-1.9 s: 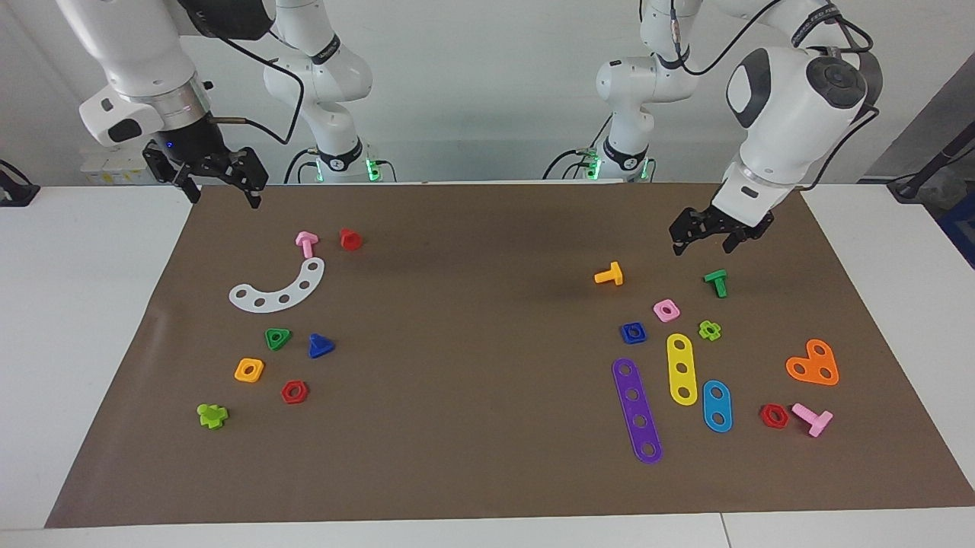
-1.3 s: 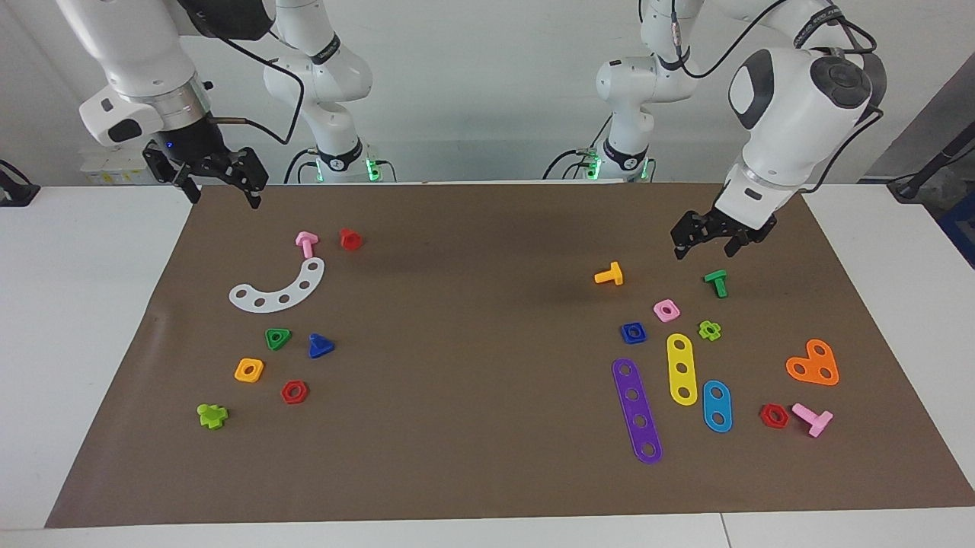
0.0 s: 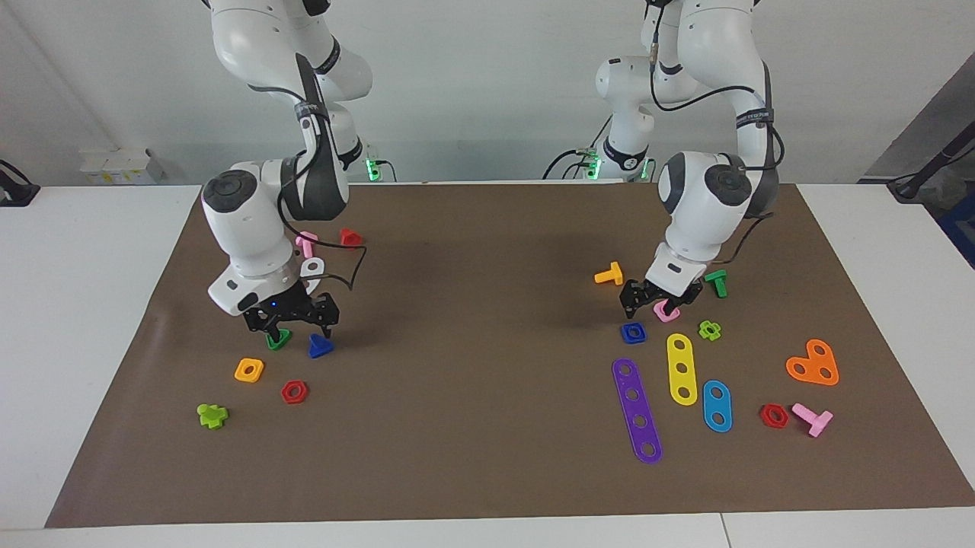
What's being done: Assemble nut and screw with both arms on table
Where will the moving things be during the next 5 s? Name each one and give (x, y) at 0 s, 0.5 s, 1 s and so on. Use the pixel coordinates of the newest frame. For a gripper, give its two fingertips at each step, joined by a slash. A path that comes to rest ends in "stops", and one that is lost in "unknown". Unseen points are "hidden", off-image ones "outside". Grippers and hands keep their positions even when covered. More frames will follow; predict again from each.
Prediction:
blue triangular-head screw: (320, 346) (320, 346) (320, 346) (319, 347) (317, 347) (373, 338) (429, 335) (470, 338) (483, 343) stops
blue square nut: (632, 332) (632, 332) (633, 333) (635, 334) (637, 335) (645, 339) (643, 343) (634, 347) (618, 348) (571, 350) (515, 342)
robot's left gripper: (631, 316)/(666, 313) (618, 331)/(649, 329) (622, 332)/(651, 330) (622, 332)/(647, 330) (626, 333)/(645, 331) (634, 338)/(654, 336) (635, 343)/(656, 341) (625, 347)/(646, 345) (607, 344)/(629, 343) (560, 349)/(581, 348) (502, 339)/(524, 340)
robot's right gripper: (278, 338)/(325, 335) (287, 350)/(327, 344) (299, 350)/(329, 345) (308, 350)/(321, 348) (311, 350)/(320, 348) (348, 346)/(358, 346) (440, 329)/(449, 329) (474, 341)/(483, 342) (468, 339)/(494, 342) (386, 326)/(432, 334) (269, 295)/(320, 304)

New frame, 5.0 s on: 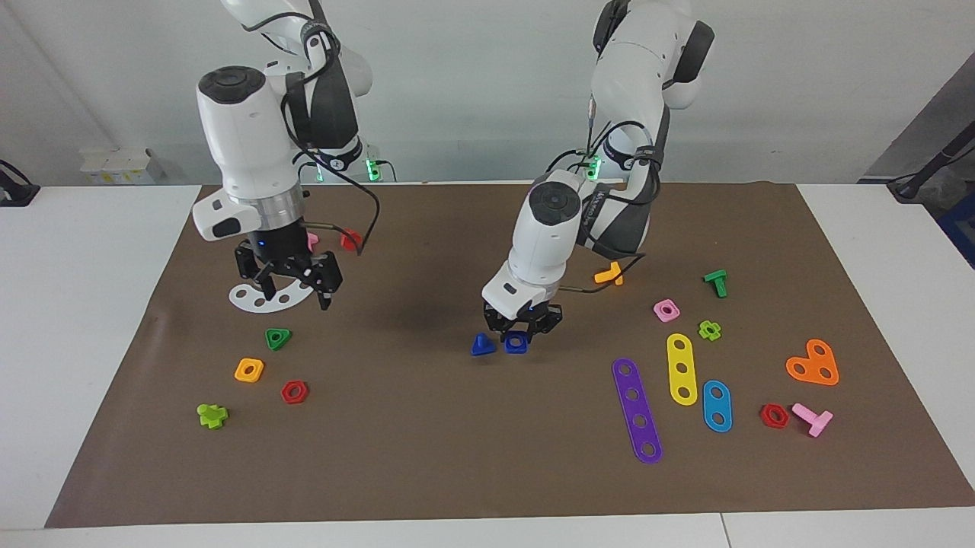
blue square nut: (516, 342) (486, 339) stops
robot's left gripper: (504, 339)/(526, 340) (476, 339)/(497, 340) stops
robot's right gripper: (273, 298)/(324, 307) (213, 211)/(267, 220) (219, 210)/(273, 216) (214, 206)/(269, 211) stops

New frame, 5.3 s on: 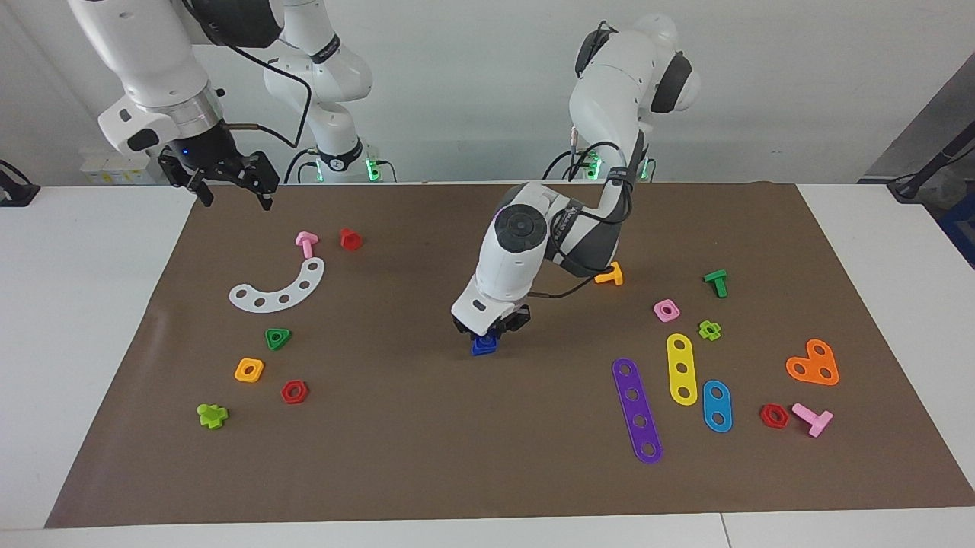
robot's left gripper: (474, 337)/(495, 336) (470, 335)/(491, 334) (469, 330)/(490, 330) (471, 331)/(491, 330) (471, 334)/(492, 333) (470, 337)/(513, 334) (596, 342)/(639, 328) (712, 325)/(753, 312) (746, 287)/(795, 278) (757, 213)/(808, 206) (741, 199)/(793, 197)

